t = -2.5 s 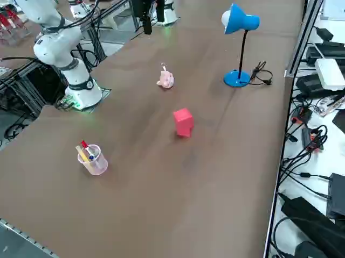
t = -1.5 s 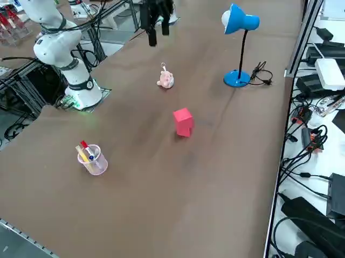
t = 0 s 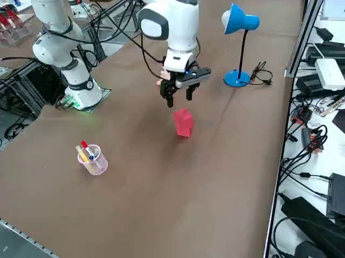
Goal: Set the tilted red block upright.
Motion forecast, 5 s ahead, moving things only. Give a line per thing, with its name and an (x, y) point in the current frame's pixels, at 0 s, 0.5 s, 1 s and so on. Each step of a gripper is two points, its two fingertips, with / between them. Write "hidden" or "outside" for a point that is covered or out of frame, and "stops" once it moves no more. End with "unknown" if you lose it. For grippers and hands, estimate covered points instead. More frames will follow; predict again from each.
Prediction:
red cube block: (183, 118) (183, 118) (183, 118) (183, 118) (183, 118) (183, 118) (184, 118) (185, 118) (185, 112) (184, 106) (183, 107)
gripper: (170, 106)/(189, 99) (171, 112)/(191, 106) (174, 112)/(194, 106) (173, 115)/(193, 109) (172, 116)/(192, 111) (173, 120)/(193, 114) (173, 121)/(193, 116) (175, 122)/(192, 117) (179, 115)/(193, 110) (178, 109)/(189, 101) (179, 110)/(188, 101)

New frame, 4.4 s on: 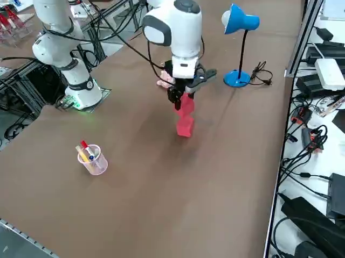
red cube block: (184, 105) (183, 107) (186, 109) (187, 112) (186, 114) (186, 115) stops
gripper: (178, 109)/(190, 101) (178, 110)/(188, 101) (183, 113)/(191, 103) (184, 116)/(192, 106) (183, 118)/(191, 109) (182, 119)/(190, 110) stops

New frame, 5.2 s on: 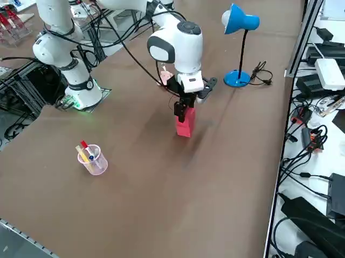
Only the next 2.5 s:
gripper: (181, 121)/(191, 109) (181, 120)/(192, 108) (182, 116)/(191, 102) (181, 98)/(190, 84) (184, 57)/(192, 44) (175, 38)/(184, 25)

